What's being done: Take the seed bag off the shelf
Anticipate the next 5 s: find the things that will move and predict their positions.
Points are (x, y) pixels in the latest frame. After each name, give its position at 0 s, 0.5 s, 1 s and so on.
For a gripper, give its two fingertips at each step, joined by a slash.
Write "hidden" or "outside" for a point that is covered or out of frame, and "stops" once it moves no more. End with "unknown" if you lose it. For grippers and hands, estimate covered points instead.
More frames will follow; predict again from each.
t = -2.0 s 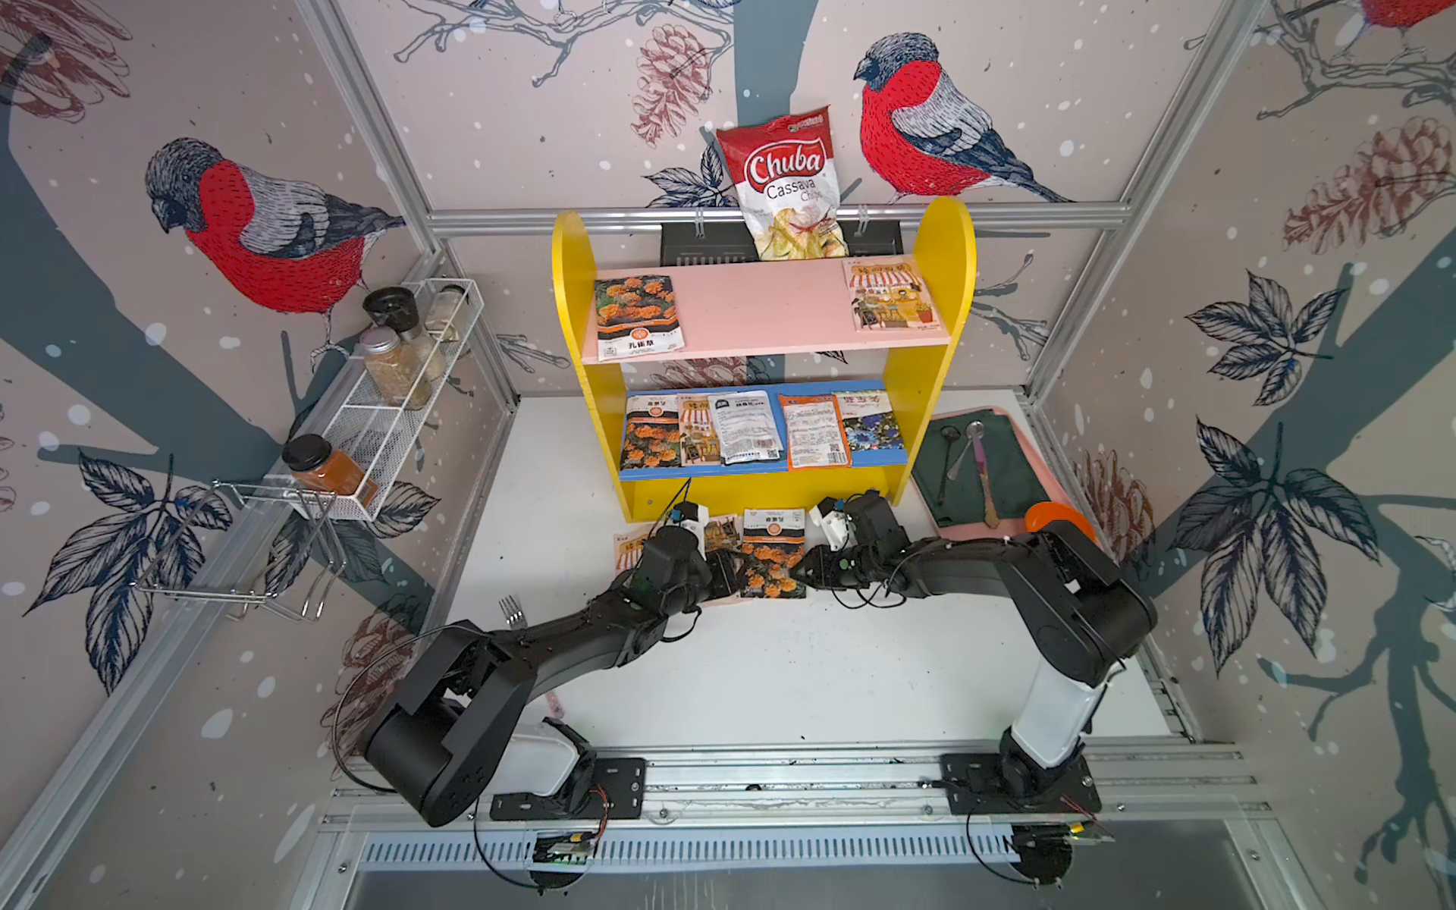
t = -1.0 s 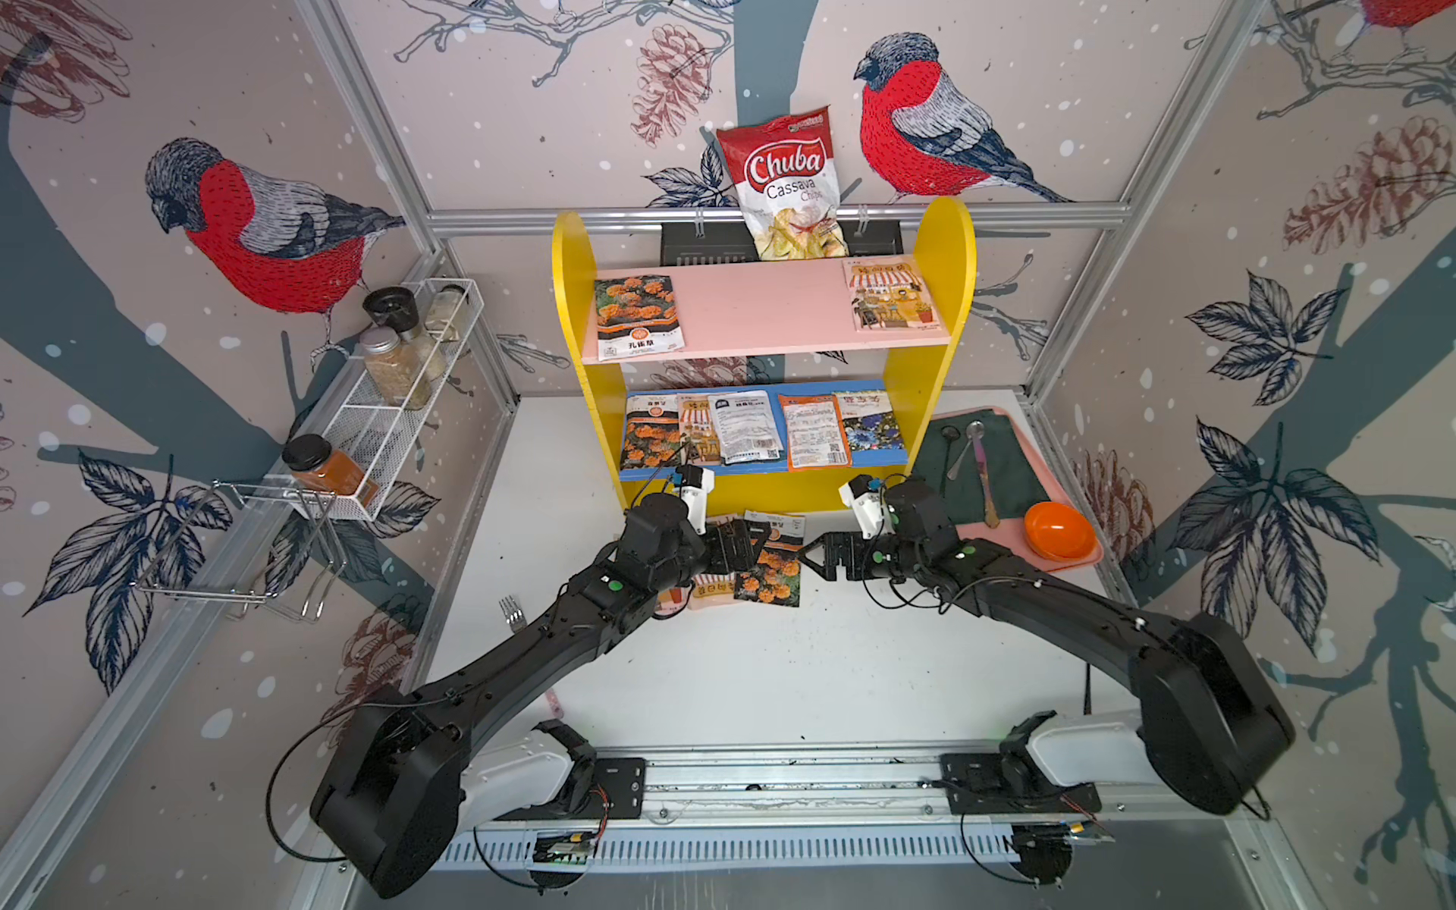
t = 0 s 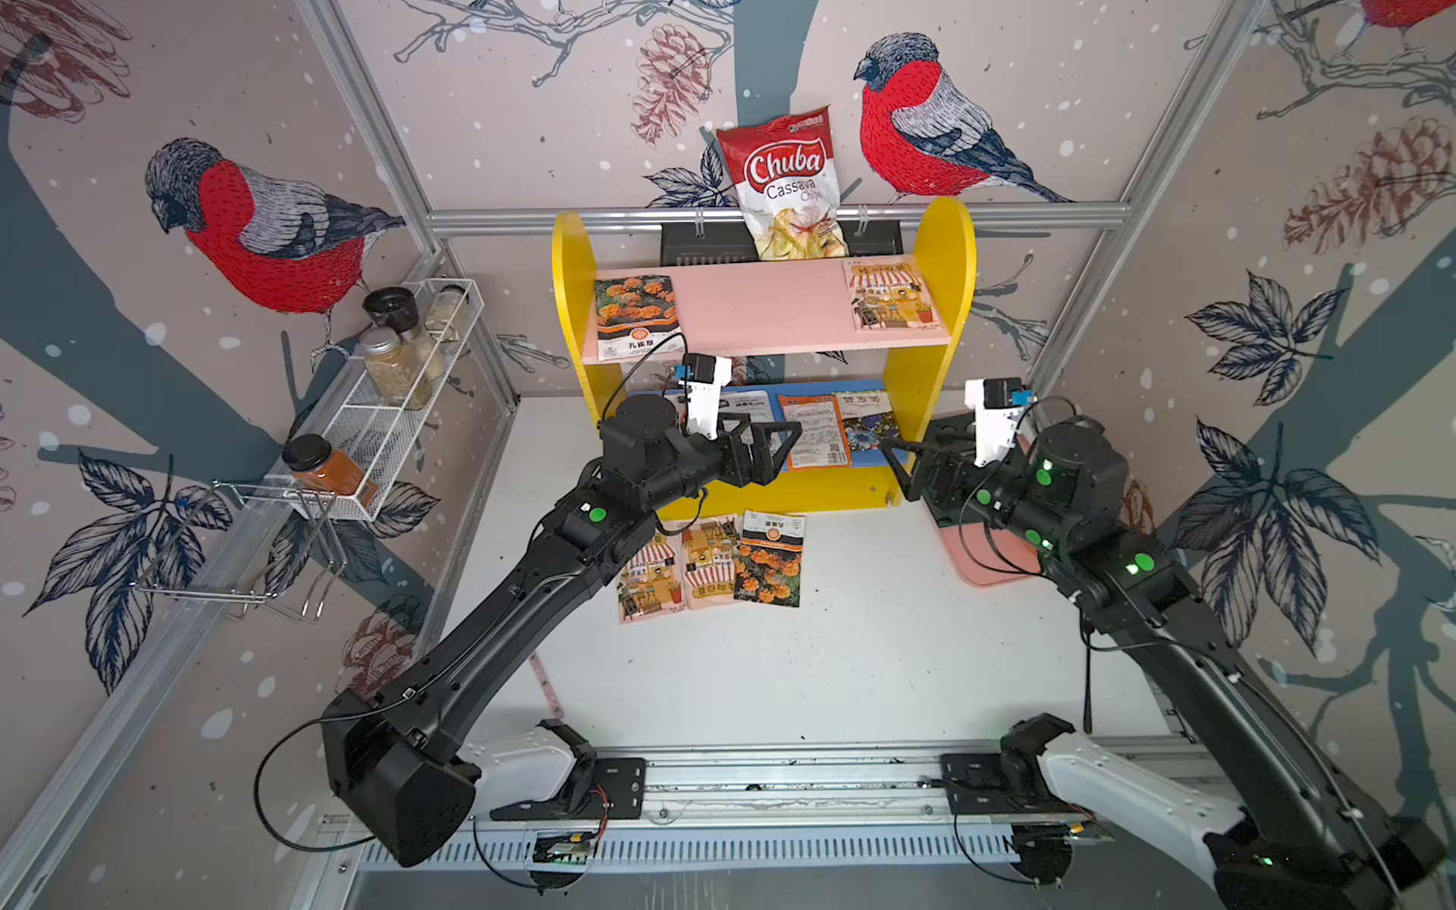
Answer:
pink seed bag with striped awning print: (889, 296) (889, 296) (889, 296) (889, 296) (889, 296) (884, 299) (877, 304) (863, 310) (864, 521) (874, 602) (876, 610)
robot's left gripper: (751, 418)/(799, 428) (777, 379)/(822, 391) (792, 346)/(837, 357) (790, 349)/(836, 360) (784, 349)/(832, 360) (783, 350)/(831, 362) (779, 352)/(828, 364) (778, 354)/(826, 366) (778, 355)/(826, 367) (776, 357)/(825, 369) (763, 350)/(815, 364)
robot's right gripper: (884, 444)/(932, 436) (885, 369)/(939, 361) (879, 303)/(936, 304) (862, 279)/(925, 284) (855, 288)/(922, 290) (858, 299)/(923, 297) (853, 310)/(914, 306) (846, 339)/(907, 333) (834, 353)/(895, 345) (842, 351)/(902, 345) (853, 349)/(918, 342)

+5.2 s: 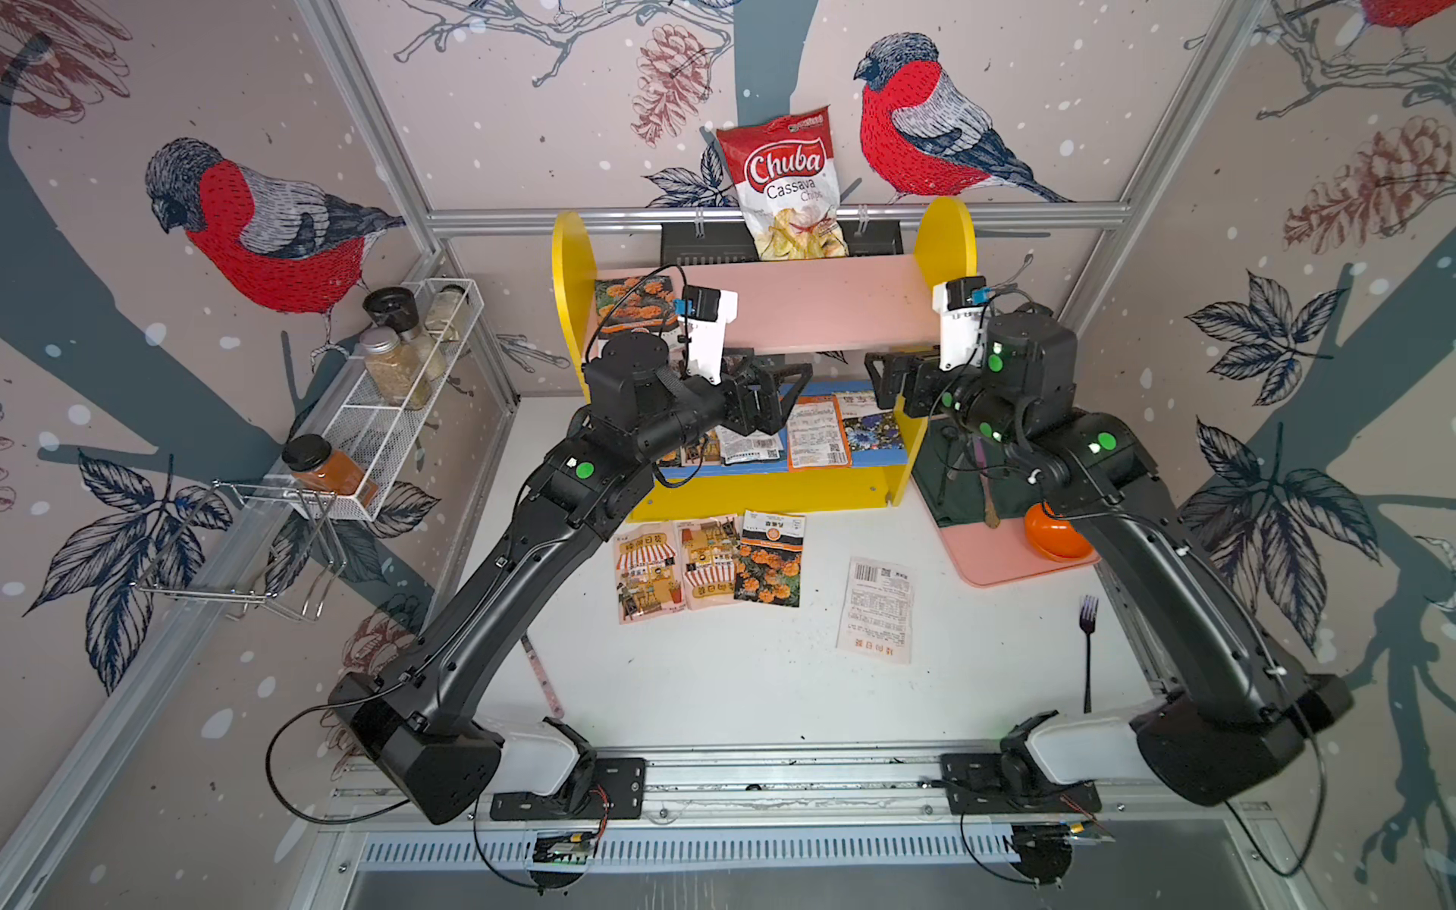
robot's left gripper: (755, 353)/(809, 369) (751, 361)/(805, 378) (745, 385)/(799, 402) (746, 427)/(796, 442) (765, 508)/(809, 514) (807, 585)/(836, 587) (824, 625)/(841, 625) (829, 631)/(846, 631) (839, 634)/(852, 634) stops
robot's right gripper: (867, 357)/(930, 350) (882, 367)/(943, 360) (888, 404)/(945, 394) (888, 451)/(942, 445) (890, 532)/(940, 543) (895, 598)/(934, 618) (906, 633)/(922, 645) (904, 639)/(913, 646) stops

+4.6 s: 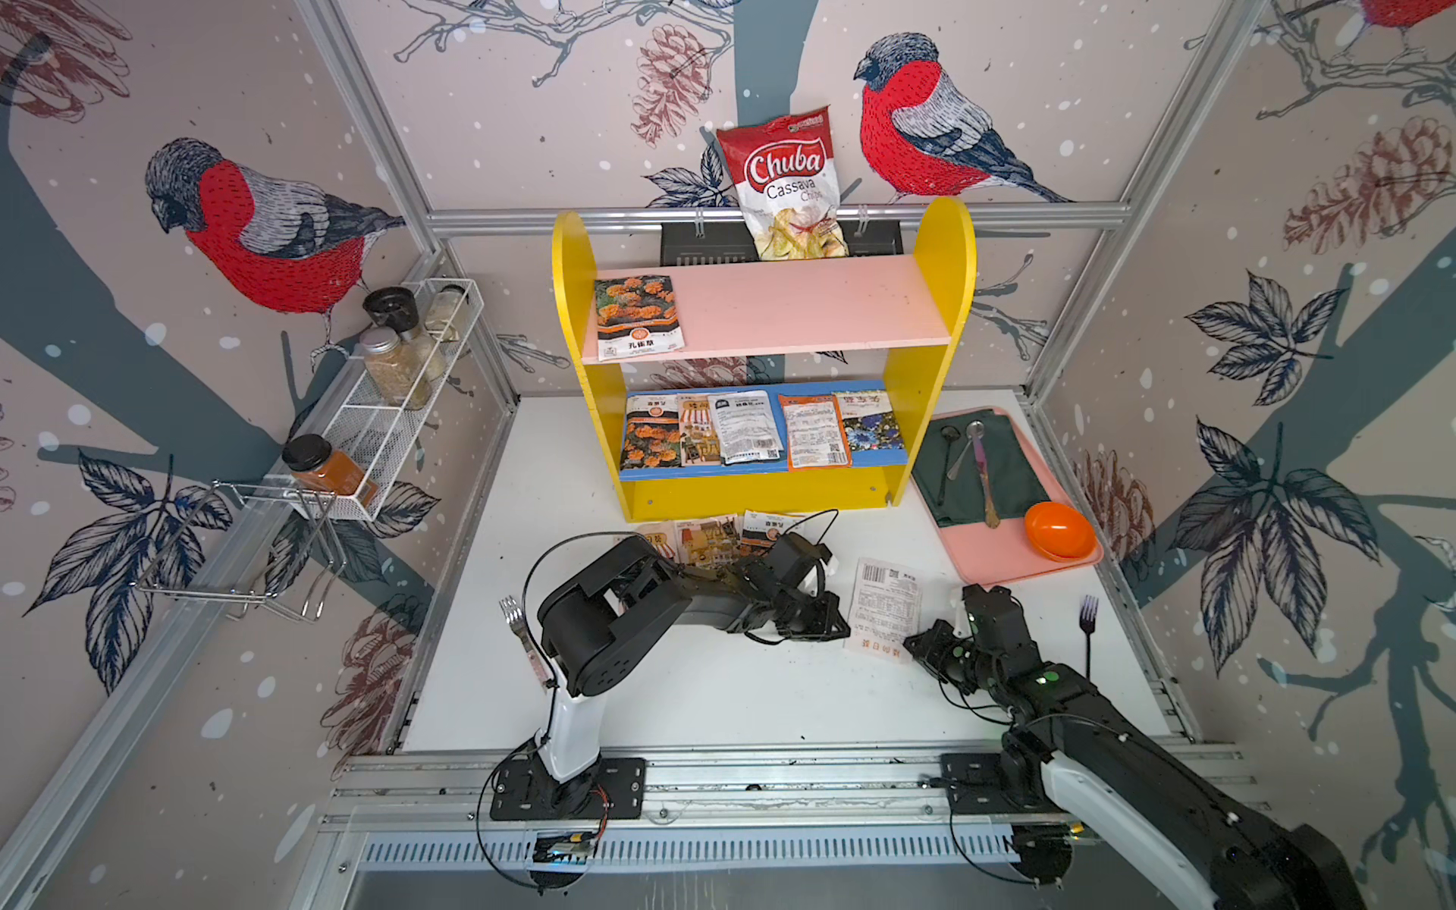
pink seed bag with striped awning print: (883, 607) (879, 597) (871, 585) (848, 565) (831, 553) stops
robot's left gripper: (846, 634)/(850, 634) (845, 630)/(846, 630) (840, 620)/(841, 620) (819, 599)/(820, 599) (803, 587)/(804, 587) (806, 582)/(807, 582) (805, 579)/(806, 579) (795, 572)/(809, 571) (761, 534)/(809, 533) (704, 473)/(757, 471) (604, 438)/(655, 418)
robot's right gripper: (906, 643)/(907, 644) (904, 639)/(906, 640) (896, 618)/(898, 619) (872, 591)/(874, 592) (857, 578)/(858, 578) (854, 576)/(858, 577) (851, 575)/(864, 581) (854, 569)/(875, 578) (863, 524)/(901, 532) (847, 500)/(886, 497) (793, 447)/(834, 432)

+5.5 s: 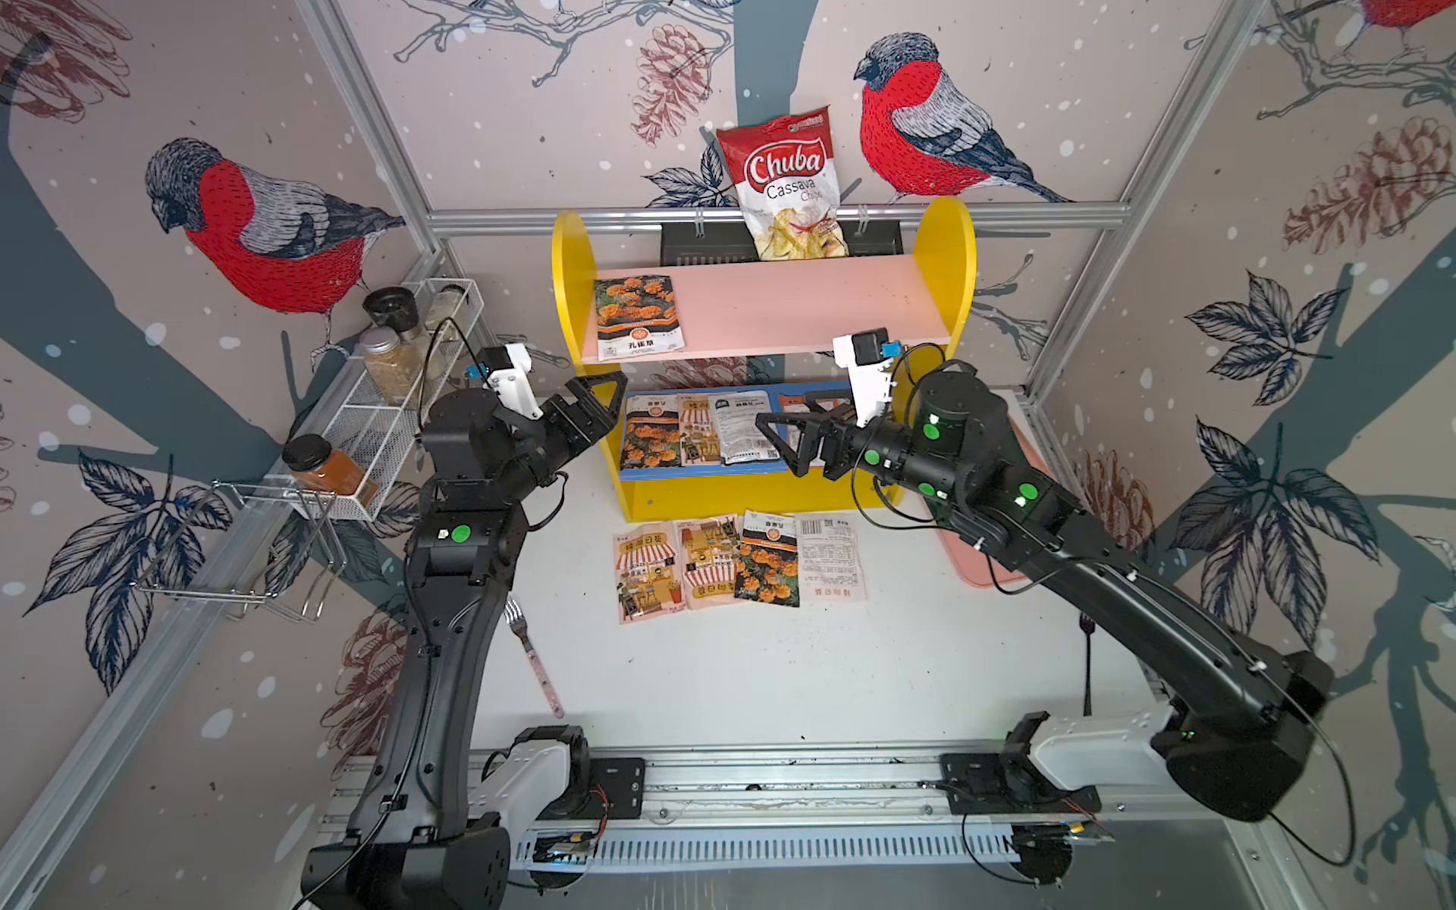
robot's left gripper: (590, 404)/(622, 377) (597, 387)/(614, 361) (602, 370)/(612, 350) (605, 365)/(612, 349) (607, 359)/(613, 347) (611, 358)/(614, 351) (608, 348)/(609, 348) (608, 352)/(609, 351) (614, 374)/(615, 373) stops
robot's right gripper: (758, 419)/(802, 398) (760, 412)/(804, 389) (762, 410)/(806, 387) (765, 410)/(809, 386) (766, 412)/(810, 388) (768, 415)/(812, 390) (769, 418)/(813, 394) (768, 420)/(812, 395) (748, 409)/(777, 395) (714, 385)/(726, 384) (683, 360)/(692, 362)

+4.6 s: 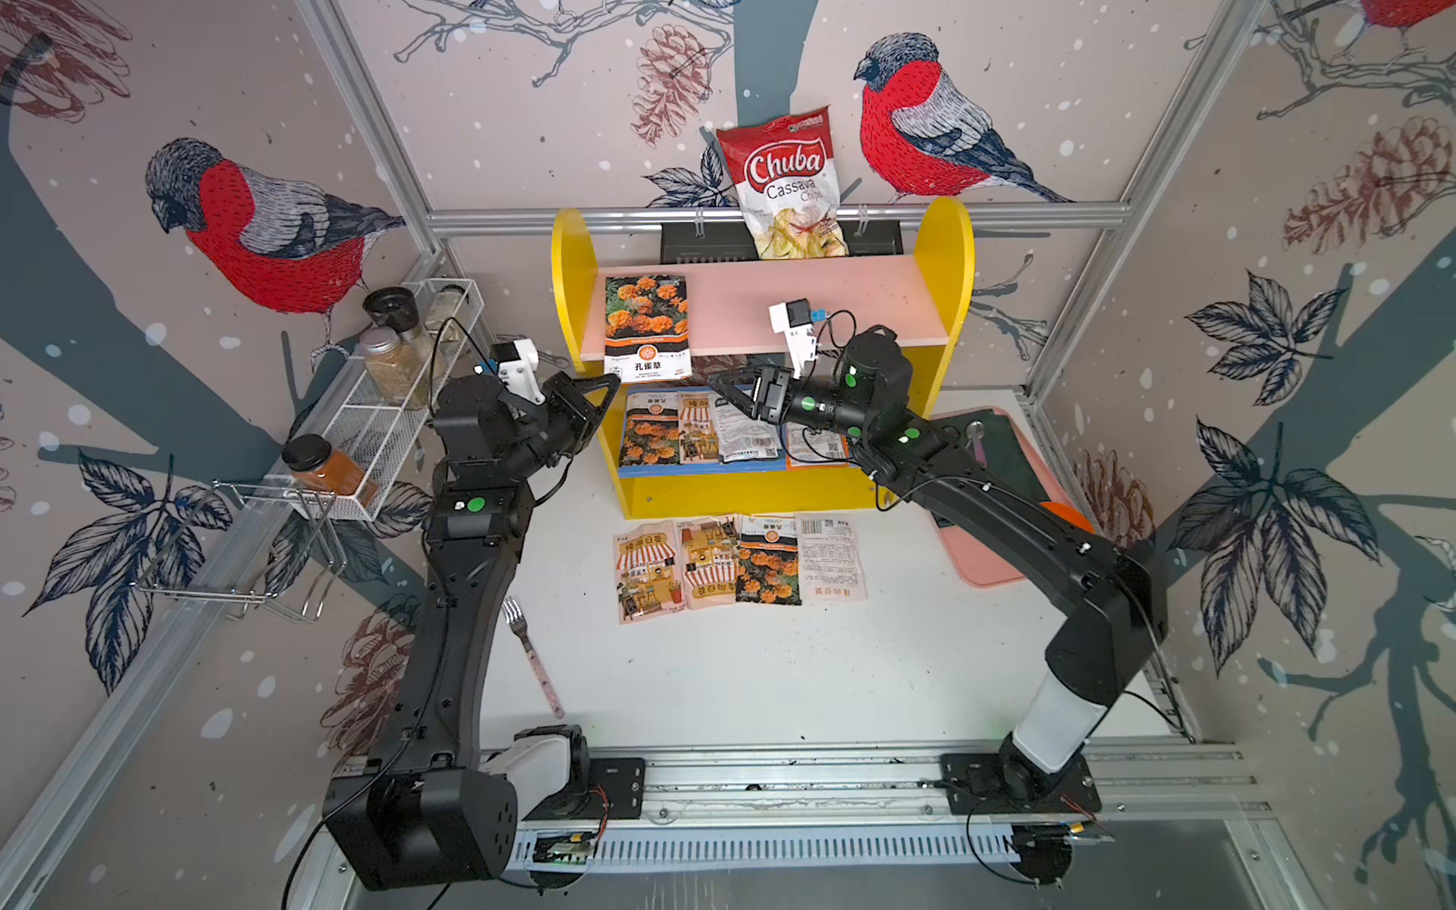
marigold seed bag with white label: (646, 328) (649, 329) (651, 327) (662, 338) (690, 364) (725, 393) (761, 420) (823, 432) (874, 478) (892, 527) (894, 548)
robot's left gripper: (616, 380)/(616, 378) (618, 382)/(618, 380) (618, 383)/(618, 382) (625, 396)/(626, 395) (657, 436)/(658, 435) (705, 471)/(706, 470) (712, 460)/(722, 454) (717, 471)/(754, 476) (709, 493)/(749, 510) (702, 507)/(743, 526) (699, 513)/(741, 533)
robot's right gripper: (707, 379)/(718, 379) (678, 360)/(686, 363) (677, 362)/(681, 364) (686, 377)/(687, 378) (718, 414)/(719, 414) (759, 458)/(760, 458) (785, 465)/(786, 465) (848, 466)/(849, 466) (899, 533)/(900, 533) (912, 561)/(914, 562) (912, 573)/(914, 573)

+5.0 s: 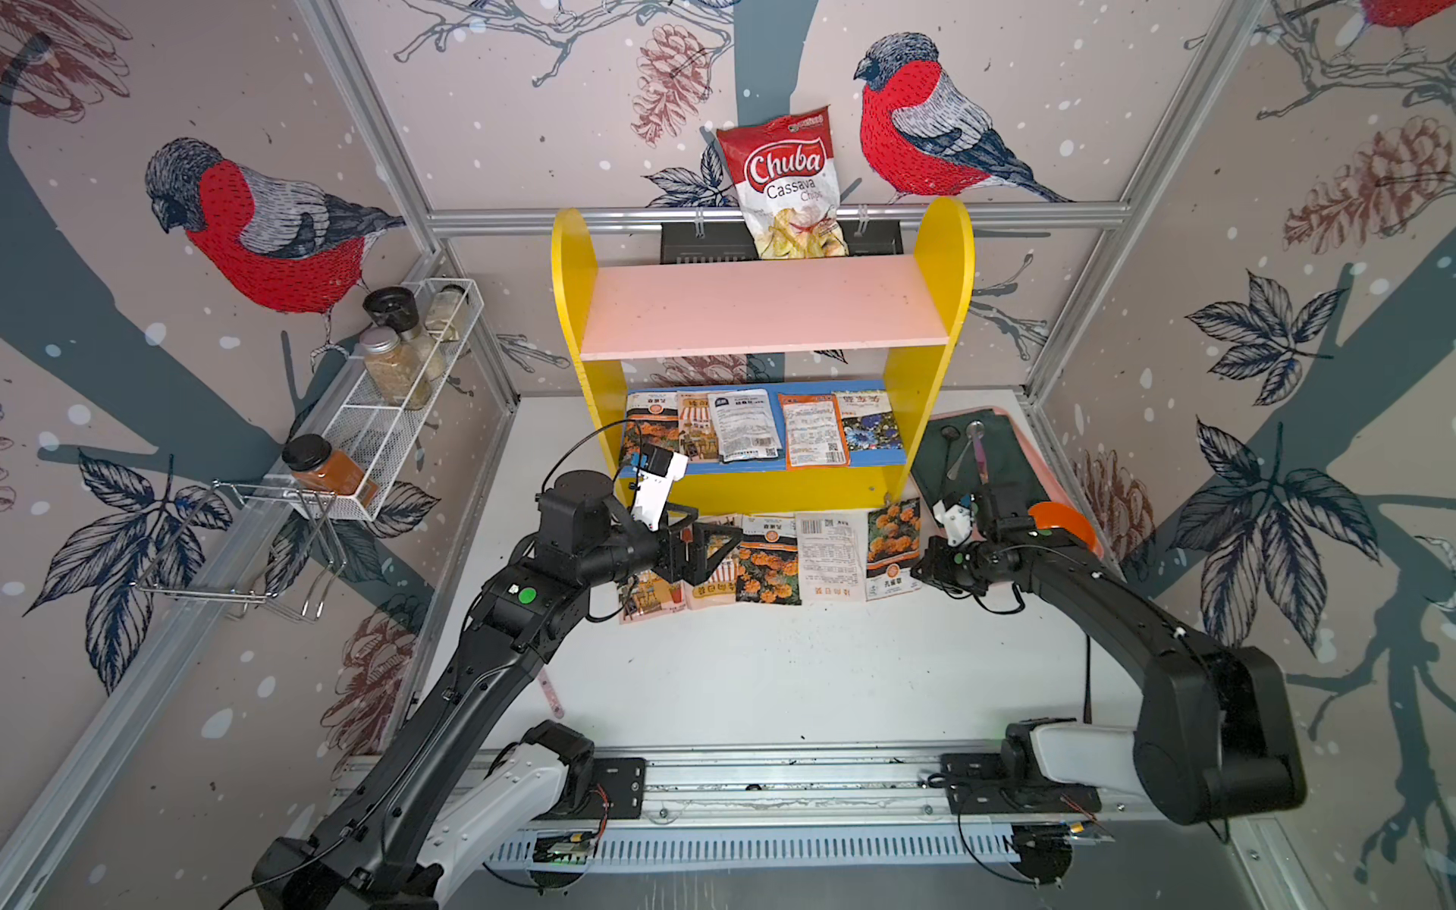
robot's left gripper: (699, 513)/(741, 533) (699, 515)/(740, 535) (697, 513)/(739, 532) (697, 508)/(740, 512) (722, 505)/(758, 495) (752, 500)/(775, 488) (768, 477)/(784, 467) (781, 475)/(797, 466) (780, 486)/(794, 474) (783, 479)/(792, 465) (787, 476)/(795, 463)
robot's right gripper: (912, 573)/(914, 573) (919, 580)/(923, 581) (911, 566)/(945, 577) (883, 522)/(931, 531) (879, 498)/(899, 511) (856, 466)/(865, 475) (844, 461)/(851, 468) (844, 465)/(851, 472) (851, 465)/(857, 473) (857, 457)/(862, 465) (849, 454)/(852, 461)

